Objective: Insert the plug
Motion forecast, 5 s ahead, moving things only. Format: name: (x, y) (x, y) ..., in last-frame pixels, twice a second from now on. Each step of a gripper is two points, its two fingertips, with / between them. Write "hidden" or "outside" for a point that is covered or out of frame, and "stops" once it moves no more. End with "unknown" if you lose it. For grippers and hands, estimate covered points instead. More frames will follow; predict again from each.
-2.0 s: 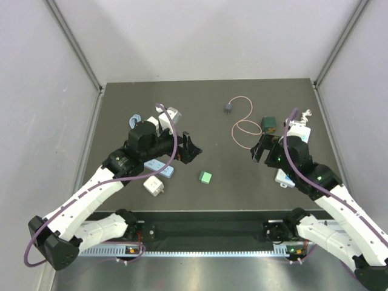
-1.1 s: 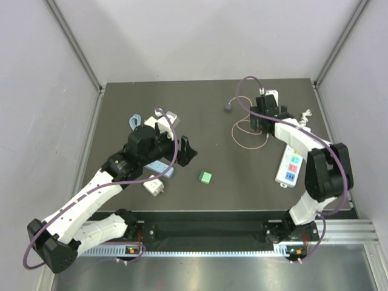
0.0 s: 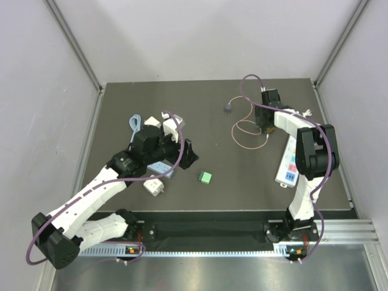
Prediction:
dark green cube adapter: (267, 126) (265, 126) (242, 139) (231, 152) (230, 155) (231, 156) (226, 151) (220, 145) (218, 142) stops
robot's left gripper: (183, 147)/(198, 156) (184, 149)/(199, 159) (193, 150)/(206, 162) (211, 148)/(221, 165) (223, 151)/(231, 170) (223, 154)/(230, 166) (223, 163)/(232, 170) (210, 149)/(218, 147) (214, 151)/(221, 146) (215, 152)/(222, 146) (215, 149)/(221, 143)
robot's right gripper: (262, 125)/(275, 125) (261, 125)/(272, 125) (240, 139)/(249, 141) (231, 152)/(235, 154) (229, 155)/(232, 157) (227, 154)/(231, 157) (229, 146)/(240, 146) (234, 146)/(249, 133) (218, 149)/(232, 130) (209, 149)/(221, 130) (209, 145)/(217, 133)

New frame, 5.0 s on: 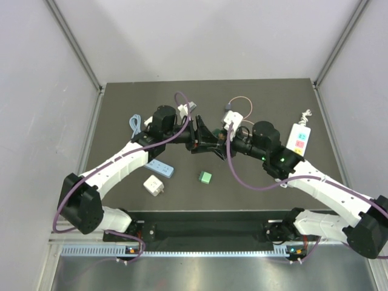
dark green cube adapter: (218, 140) (232, 142) (285, 137) (306, 157) (297, 167) (283, 158) (295, 132) (293, 127) stops
white power strip with coloured sockets: (293, 155) (293, 155) (293, 155) (293, 155) (285, 151) (276, 147) stops
robot's left gripper: (215, 149)/(222, 143) (210, 145)/(220, 139) (180, 137)/(197, 135) (173, 145)/(191, 146) (172, 145)/(190, 147) (173, 146)/(191, 148) (179, 151)/(194, 153) (180, 152)/(195, 155) stops
robot's right gripper: (209, 145)/(217, 133) (228, 144)/(237, 136) (301, 138)/(314, 142) (311, 156)/(324, 163) (297, 167)/(308, 173) (277, 154)/(289, 157) (289, 133)/(301, 129) (289, 130)/(297, 124) stops

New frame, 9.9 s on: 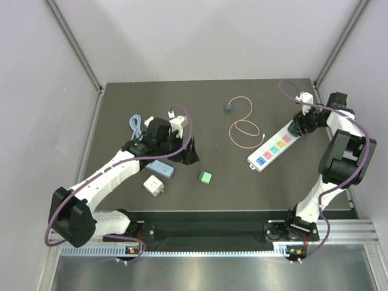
robot's right gripper: (292, 131)/(299, 124) (290, 132)/(298, 126) (290, 133)/(297, 127) (289, 134)/(297, 128) (287, 134)/(295, 127) (290, 135)/(298, 129) (289, 138)/(299, 131) (291, 130)/(303, 122) (306, 111)/(306, 111) (305, 117)/(305, 117) (304, 134)/(304, 134)

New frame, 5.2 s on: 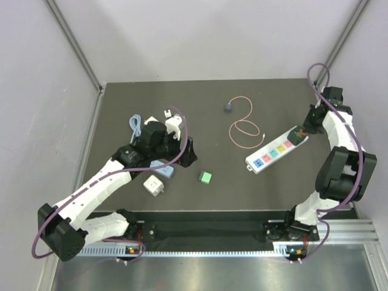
small light green plug: (206, 178) (206, 178) (206, 178) (206, 178) (206, 178) (206, 178) (206, 178) (206, 178) hidden hidden (216, 167)
robot's left gripper: (180, 150)/(197, 158) (179, 149)/(196, 156) (171, 140)/(191, 142) (168, 140)/(189, 137) (146, 134)/(163, 123) (158, 150)/(174, 143) (190, 168)/(205, 169) (193, 171)/(208, 176) (200, 169)/(203, 185) (204, 170)/(203, 184) (208, 167)/(209, 176)
robot's right gripper: (304, 131)/(304, 131) (288, 145)/(288, 145) (293, 138)/(294, 138) (263, 127)/(284, 130) (255, 126)/(272, 129) (255, 134)/(272, 139) (252, 143)/(268, 149) (248, 154)/(263, 158) (249, 151)/(266, 154) (251, 148)/(267, 150) (246, 155)/(260, 157)

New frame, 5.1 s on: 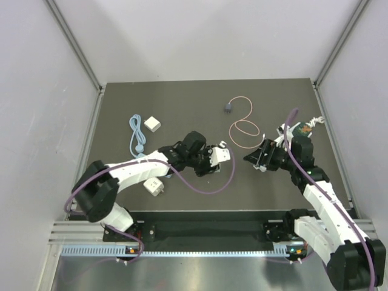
small light green plug: (216, 167) (220, 162) (221, 159) (242, 151) (275, 143) (288, 140) (288, 141) (286, 141) (287, 141) (286, 140) (284, 141)
robot's left gripper: (211, 163)/(213, 172) (217, 155)/(220, 165) (214, 157)/(217, 167) (209, 141)/(221, 160) (182, 133)/(201, 144) (170, 136)/(191, 144) stops
robot's right gripper: (244, 157)/(255, 160) (224, 158)/(230, 159) (216, 159)/(218, 160) (238, 145)/(242, 146) (276, 135)/(281, 138) (291, 138)/(295, 141) (289, 137)/(292, 140) (287, 139)/(291, 142) (288, 139)/(291, 142) (288, 137)/(292, 141) (284, 141)/(288, 144)

